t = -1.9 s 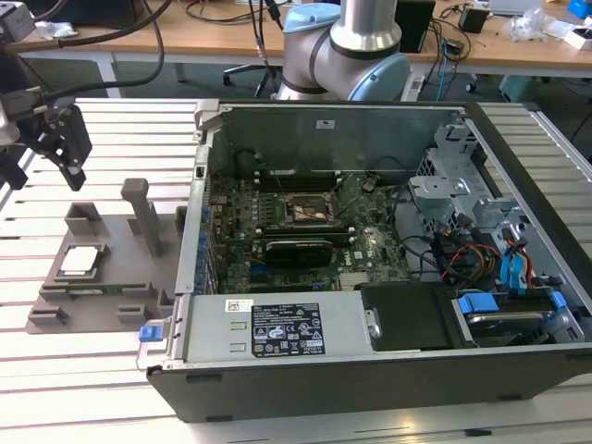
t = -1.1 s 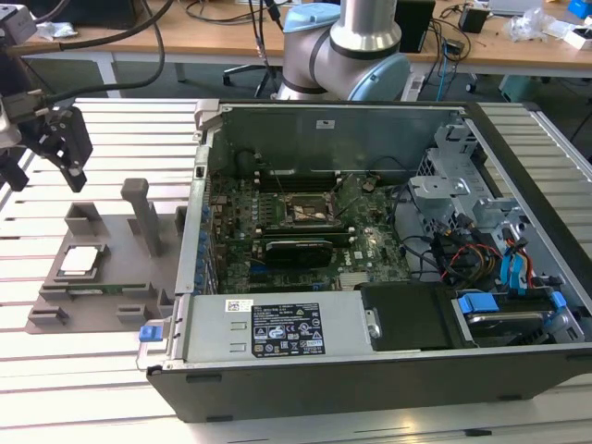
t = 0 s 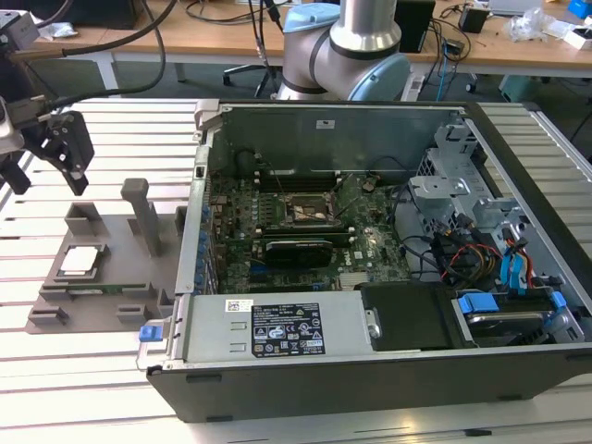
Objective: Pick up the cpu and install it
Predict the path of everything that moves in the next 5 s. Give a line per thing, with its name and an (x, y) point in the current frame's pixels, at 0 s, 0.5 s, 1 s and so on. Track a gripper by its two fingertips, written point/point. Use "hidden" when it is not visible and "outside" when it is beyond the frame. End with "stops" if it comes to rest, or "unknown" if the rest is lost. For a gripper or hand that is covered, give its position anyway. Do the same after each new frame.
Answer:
gripper: (91, 207)/(40, 207) (91, 208)/(41, 208) (92, 209)/(41, 209) (92, 210)/(42, 210) (93, 212)/(43, 211) (93, 212)/(44, 212) (94, 213)/(44, 213) (94, 214)/(45, 213) (96, 216)/(46, 216) (96, 221)/(47, 220) (87, 228)/(39, 228)

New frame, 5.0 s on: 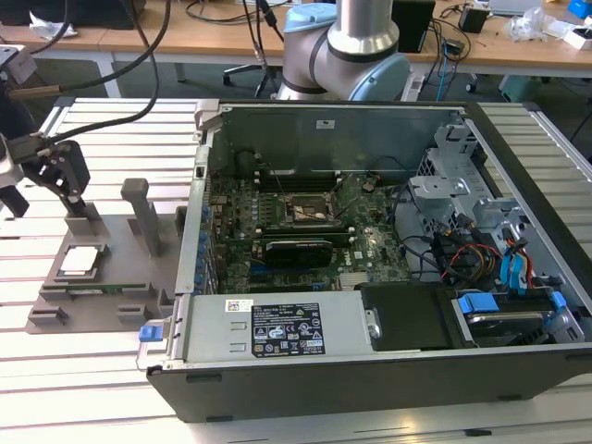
gripper: (87, 228)/(39, 228) (87, 230)/(38, 232) (85, 234)/(35, 237) (85, 242)/(36, 245) (89, 246)/(40, 251) (93, 249)/(44, 254) (97, 253)/(49, 257) (101, 258)/(54, 262) (104, 259)/(58, 264) (108, 261)/(64, 266) (110, 265)/(66, 269)

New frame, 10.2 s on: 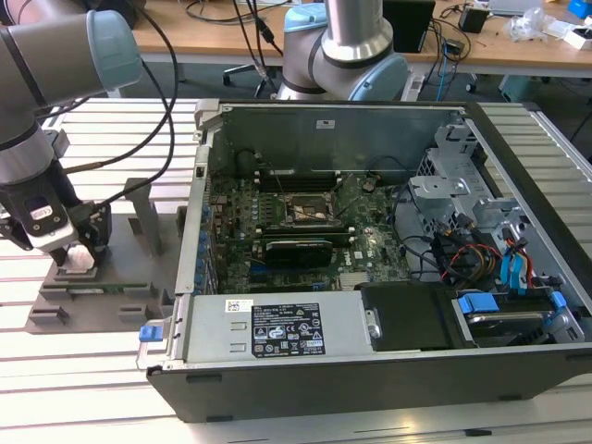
silver CPU: (79, 259) (79, 260) (79, 261) (77, 259) (74, 257) (73, 257) (71, 257) (69, 257) (67, 254) (65, 251) (63, 247)
gripper: (106, 268)/(76, 271) (107, 270)/(77, 273) (106, 269)/(75, 272) (103, 267)/(73, 270) (101, 266)/(70, 269) (100, 267)/(69, 269) (96, 267)/(65, 270) (96, 267)/(65, 270) (94, 264)/(63, 267) (92, 262)/(61, 264) (91, 259)/(59, 261)

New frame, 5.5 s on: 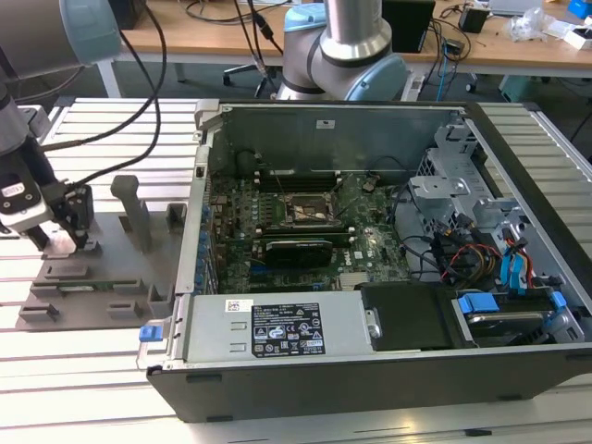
silver CPU: (61, 243) (58, 241) (55, 237) (52, 232) (49, 229) (47, 226) (45, 223) (42, 220) (39, 216) (37, 213) (35, 210)
gripper: (89, 255)/(57, 257) (87, 252)/(55, 254) (85, 249)/(53, 251) (83, 245)/(50, 248) (81, 242)/(48, 244) (79, 239)/(46, 241) (78, 237)/(44, 239) (76, 234)/(42, 236) (74, 230)/(39, 233) (72, 228)/(37, 231) (71, 226)/(36, 228)

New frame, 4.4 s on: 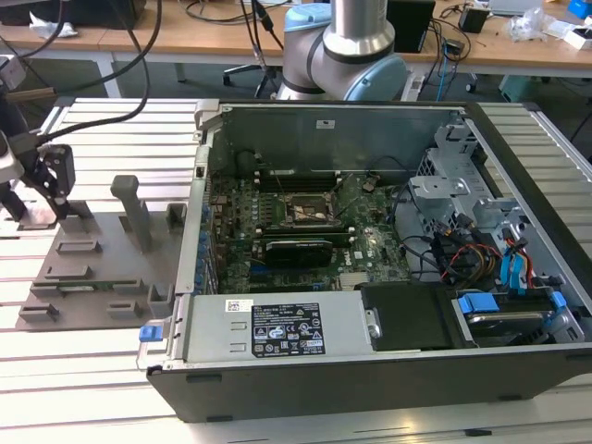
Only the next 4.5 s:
silver CPU: (37, 214) (35, 211) (33, 208) (31, 205) (29, 202) (28, 200) (27, 199) (22, 191) (17, 183) (13, 176)
gripper: (72, 229)/(38, 231) (71, 226)/(36, 229) (69, 224)/(34, 226) (68, 222)/(32, 224) (66, 219)/(30, 221) (65, 216)/(28, 219) (63, 214)/(27, 216) (59, 208)/(22, 210) (56, 202)/(18, 204) (52, 196)/(13, 199)

